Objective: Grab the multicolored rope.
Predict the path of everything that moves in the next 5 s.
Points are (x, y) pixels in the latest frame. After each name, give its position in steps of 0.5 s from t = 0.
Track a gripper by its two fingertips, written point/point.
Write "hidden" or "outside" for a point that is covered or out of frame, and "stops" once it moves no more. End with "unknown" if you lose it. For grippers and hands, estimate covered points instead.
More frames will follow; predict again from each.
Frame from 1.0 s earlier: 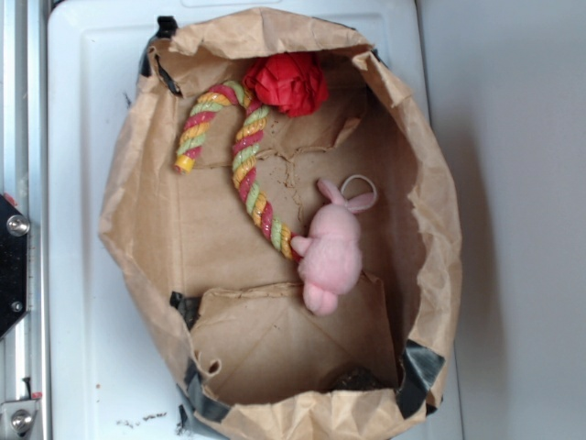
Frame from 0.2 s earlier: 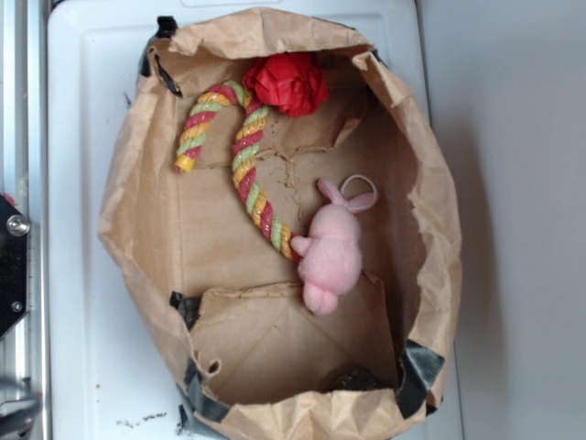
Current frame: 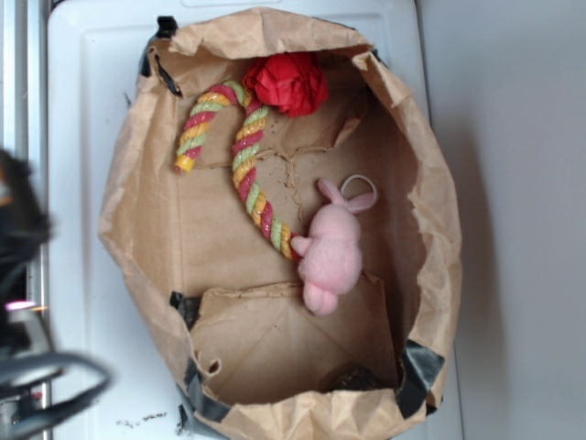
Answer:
black robot gripper: outside (151, 215)/(209, 316) (174, 211)/(224, 302) (146, 198)/(198, 286) (145, 191)/(200, 275) (158, 188)/(213, 267) (220, 179)/(298, 247) (242, 175)/(323, 230) (252, 163)/(334, 209) (247, 165)/(334, 198) (240, 165)/(330, 183)

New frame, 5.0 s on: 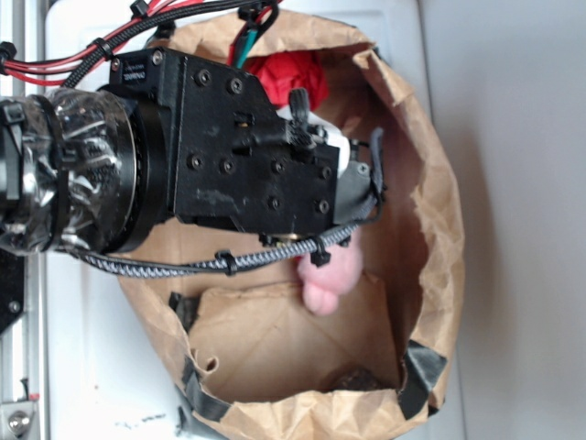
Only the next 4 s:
pink plush bunny: (331, 249) (339, 252) (346, 255) (346, 255) (345, 256) (343, 256) stops
black robot gripper: (240, 165)/(330, 183) (246, 172)/(318, 186) (252, 179)/(307, 188) (255, 177)/(297, 187) (251, 173)/(288, 186) (246, 176)/(281, 193) (241, 184)/(276, 205) (236, 192)/(270, 217) (233, 197)/(267, 225)

